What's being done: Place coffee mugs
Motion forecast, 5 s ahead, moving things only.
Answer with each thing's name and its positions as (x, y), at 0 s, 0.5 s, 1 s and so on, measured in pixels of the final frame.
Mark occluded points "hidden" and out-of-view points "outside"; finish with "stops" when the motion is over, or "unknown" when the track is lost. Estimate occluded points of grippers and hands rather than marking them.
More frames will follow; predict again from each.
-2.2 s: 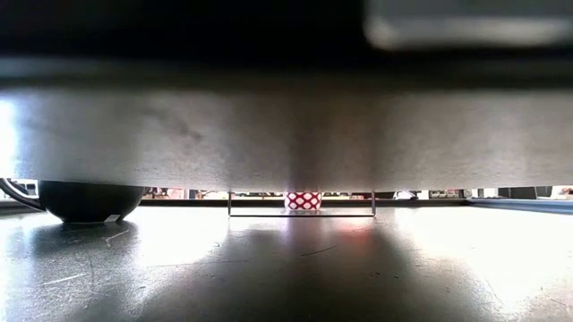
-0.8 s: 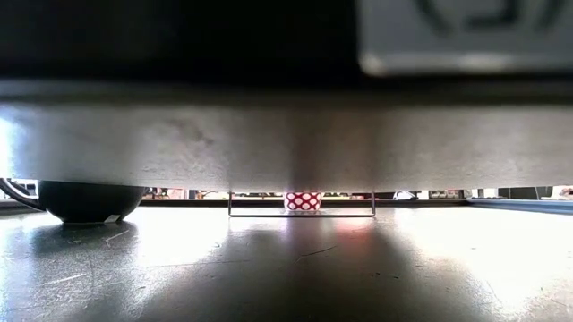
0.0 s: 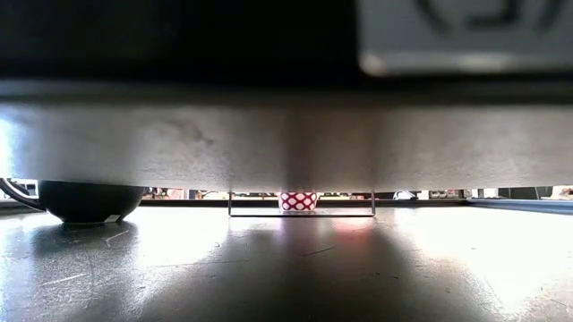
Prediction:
red and white patterned mug: (297, 190) (294, 189) (281, 186) (265, 176) (220, 179) (175, 179) (136, 176) hidden hidden hidden hidden

